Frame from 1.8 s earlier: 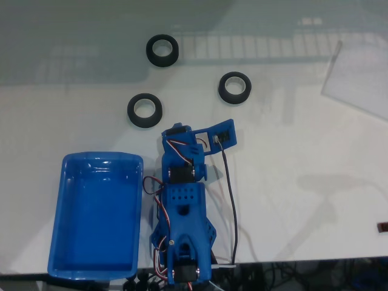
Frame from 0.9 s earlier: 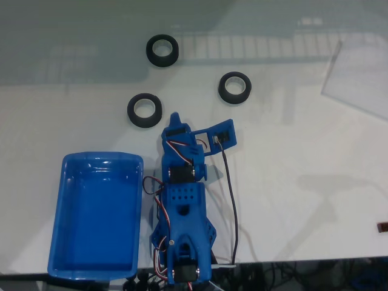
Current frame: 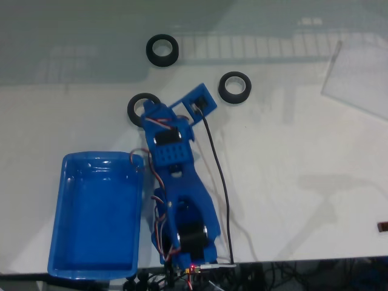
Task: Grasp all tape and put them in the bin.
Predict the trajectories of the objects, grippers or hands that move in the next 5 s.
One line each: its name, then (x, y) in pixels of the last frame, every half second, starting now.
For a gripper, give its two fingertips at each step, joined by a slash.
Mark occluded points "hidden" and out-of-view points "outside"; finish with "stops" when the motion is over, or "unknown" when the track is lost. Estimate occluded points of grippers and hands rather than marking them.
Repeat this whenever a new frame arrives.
black tape roll: (145, 110) (145, 110) (145, 110) (145, 111) (137, 103) (107, 121) (88, 166) (91, 193) (94, 198) stops
gripper: (162, 115)/(145, 123) (159, 114)/(144, 123) (159, 118)/(144, 127) (157, 119)/(154, 121) (153, 105)/(149, 107) (119, 121)/(116, 124) (99, 174)/(98, 178) (102, 182)/(99, 195) (102, 157)/(85, 181) (148, 92)/(122, 97) (168, 71)/(143, 68)

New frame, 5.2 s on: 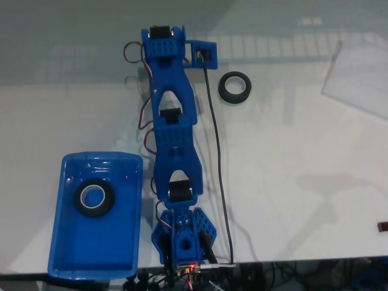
black tape roll: hidden hidden hidden hidden hidden (135, 36) (113, 92) (94, 168) (99, 192) stops
gripper: (168, 66)/(144, 63) (170, 66)/(148, 64) (171, 70)/(156, 68) (171, 69)/(168, 69) (176, 47)/(173, 46) (155, 37)/(151, 37) (123, 99)/(120, 102) (110, 168)/(109, 172) (112, 182)/(113, 186) (114, 180)/(114, 206) (135, 109)/(108, 121)

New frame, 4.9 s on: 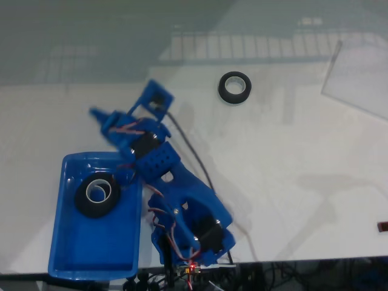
black tape roll: (235, 87) (235, 87) (235, 87) (235, 87) hidden hidden hidden (104, 134) (100, 162) (93, 209) (91, 237)
gripper: (121, 123)/(99, 142) (194, 92)/(168, 84) (227, 100)/(206, 89) (230, 104)/(211, 94) (232, 104)/(226, 101) (234, 104)/(231, 102) (199, 88)/(196, 87) (132, 116)/(129, 118) (105, 163)/(104, 166) (101, 202)/(102, 205) (98, 202)/(103, 219)

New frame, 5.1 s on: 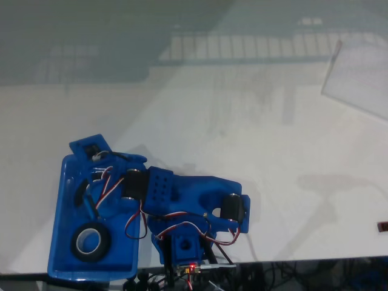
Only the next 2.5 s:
gripper: (96, 200)/(100, 220) (108, 108)/(92, 123) (185, 98)/(174, 98) (188, 119)/(188, 119) stops

